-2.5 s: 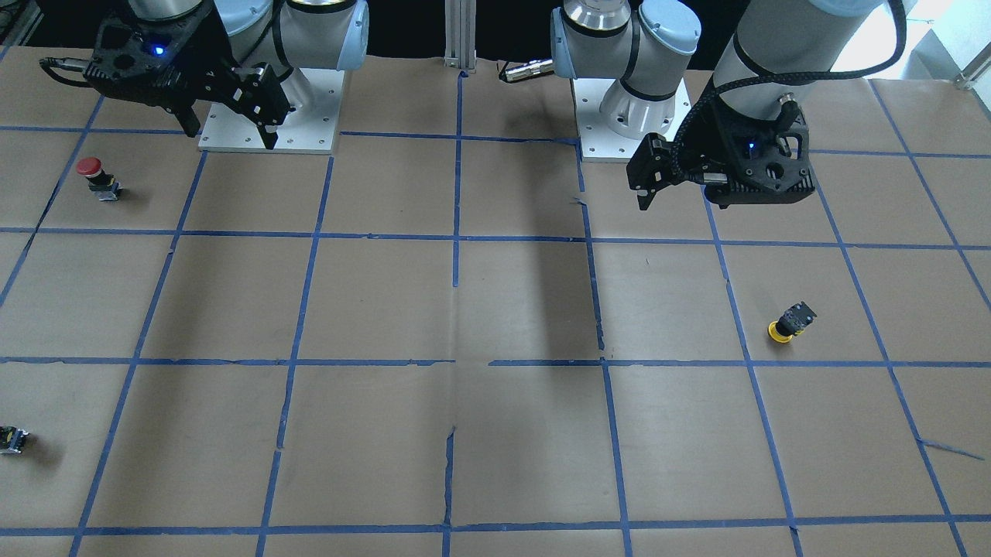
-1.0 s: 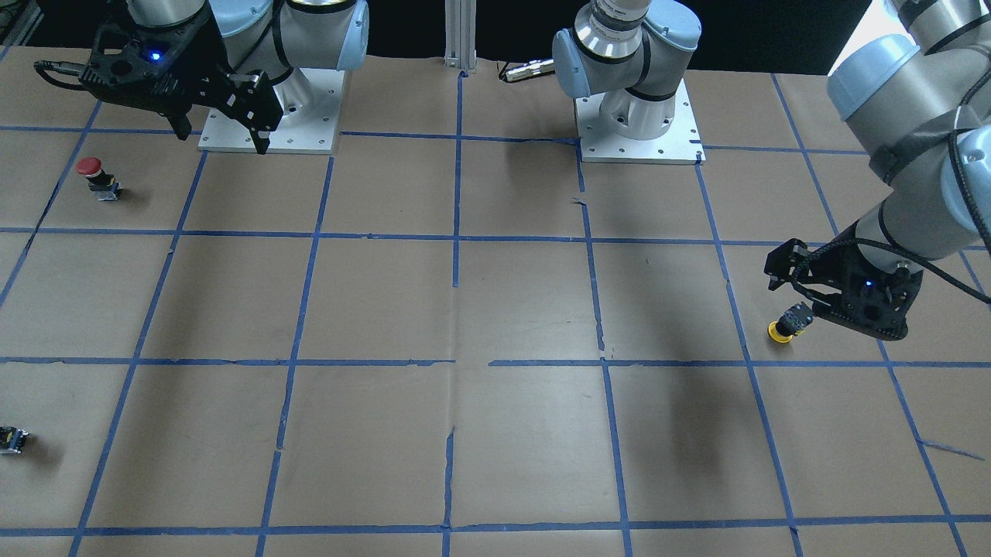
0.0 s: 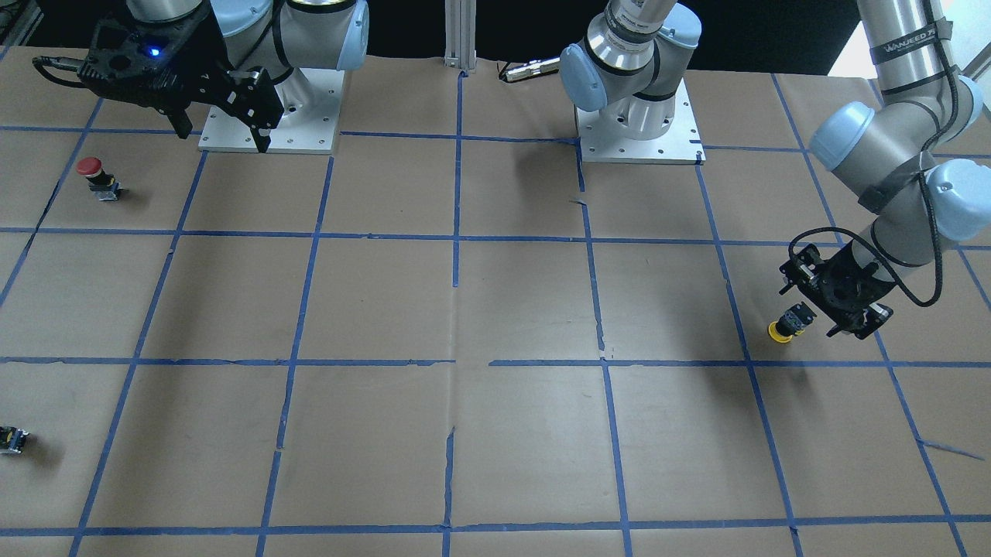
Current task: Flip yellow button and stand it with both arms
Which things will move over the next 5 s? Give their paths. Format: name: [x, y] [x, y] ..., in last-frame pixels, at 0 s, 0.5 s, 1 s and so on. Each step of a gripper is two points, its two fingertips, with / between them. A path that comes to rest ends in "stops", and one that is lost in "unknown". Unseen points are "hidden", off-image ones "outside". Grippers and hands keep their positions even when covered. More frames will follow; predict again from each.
yellow push button with black body: [791, 322] [791, 322] [779, 324] [765, 326] [738, 322] [643, 285] [552, 241] [471, 172] [418, 128] stops
robot's left gripper: [826, 330]/[783, 292] [819, 329]/[779, 293] [815, 331]/[782, 301] [803, 332]/[784, 315] [748, 322]/[730, 304] [641, 288]/[629, 271] [527, 213]/[521, 191] [451, 151]/[448, 123] [432, 135]/[429, 106] stops
robot's right gripper: [264, 149]/[194, 136] [280, 145]/[211, 136] [283, 133]/[214, 125] [281, 130]/[211, 122] [287, 133]/[221, 123] [322, 146]/[278, 128] [338, 157]/[311, 136] [355, 144]/[341, 126] [360, 133]/[359, 116] [371, 144]/[371, 121] [380, 147]/[381, 123]

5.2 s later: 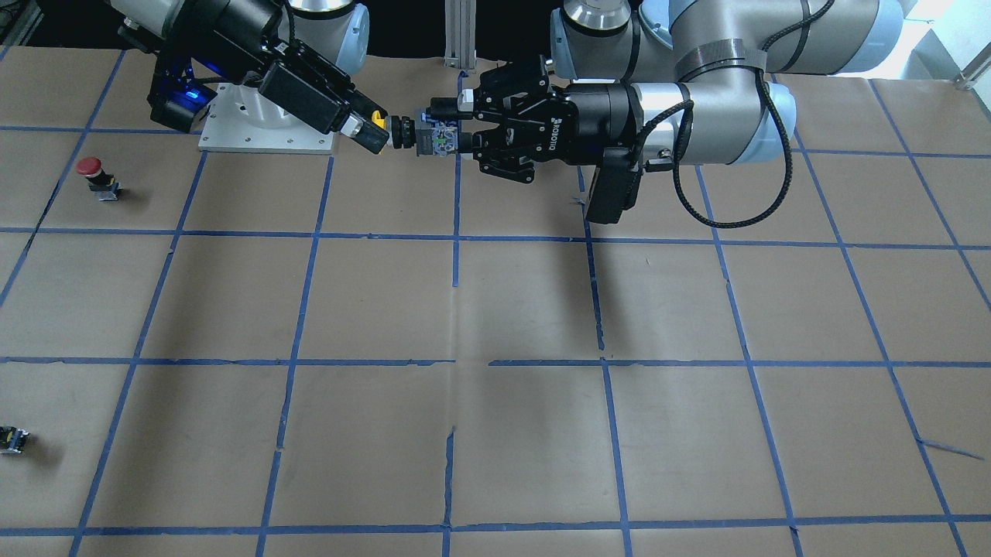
yellow push button with black body: [417, 133] [419, 129] [421, 125] [363, 155] [292, 193] [215, 211] [135, 218] [82, 242] [60, 260] [42, 278] [48, 287]
robot's left gripper: [432, 141]/[429, 111] [432, 138]/[429, 107] [441, 151]/[437, 92] [457, 171]/[443, 110] [539, 240]/[497, 205] [661, 284]/[599, 270] [706, 273]/[635, 265] [714, 265]/[641, 260] [711, 266]/[639, 264] [702, 269]/[631, 266] [702, 270]/[630, 267]
robot's right gripper: [383, 146]/[383, 124] [391, 142]/[391, 130] [396, 136]/[396, 125] [348, 163]/[348, 154] [264, 206]/[252, 203] [199, 213]/[175, 219] [139, 213]/[113, 226] [90, 233]/[65, 250] [55, 249]/[32, 268] [49, 263]/[29, 282] [58, 274]/[39, 293]

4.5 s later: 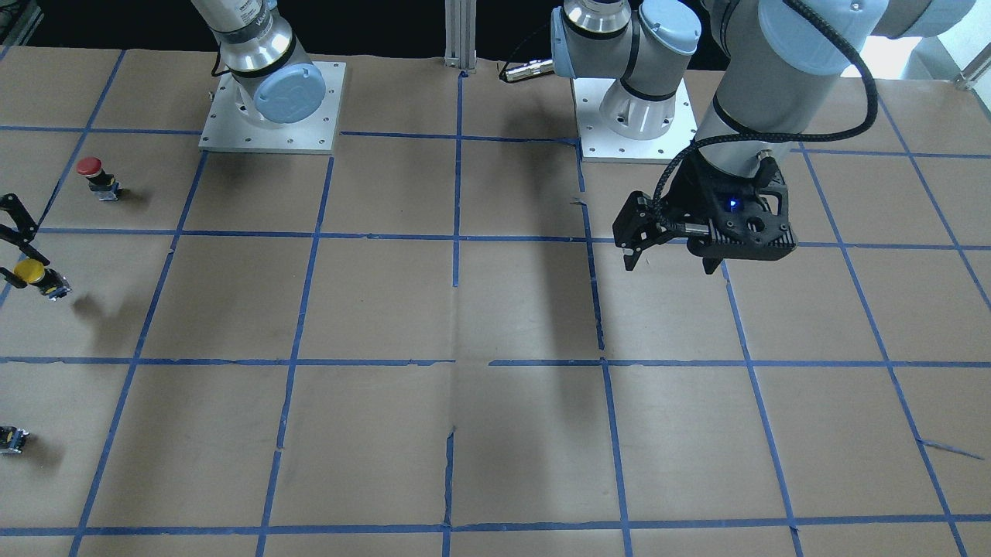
robot's left gripper: [702, 269]/[631, 266] [702, 270]/[630, 267] [702, 272]/[631, 268] [703, 273]/[632, 269] [706, 272]/[634, 267] [704, 271]/[633, 268] [702, 270]/[631, 266] [702, 240]/[632, 242] [716, 215]/[643, 217] stops
robot's right gripper: [49, 263]/[29, 282] [58, 274]/[39, 293] [65, 272]/[42, 295] [62, 254]/[14, 297] [48, 228]/outside [83, 193]/[15, 209] [117, 180]/[60, 176] [204, 178]/[142, 167] [271, 154]/[202, 146] [276, 148]/[207, 142] [260, 153]/[187, 144]

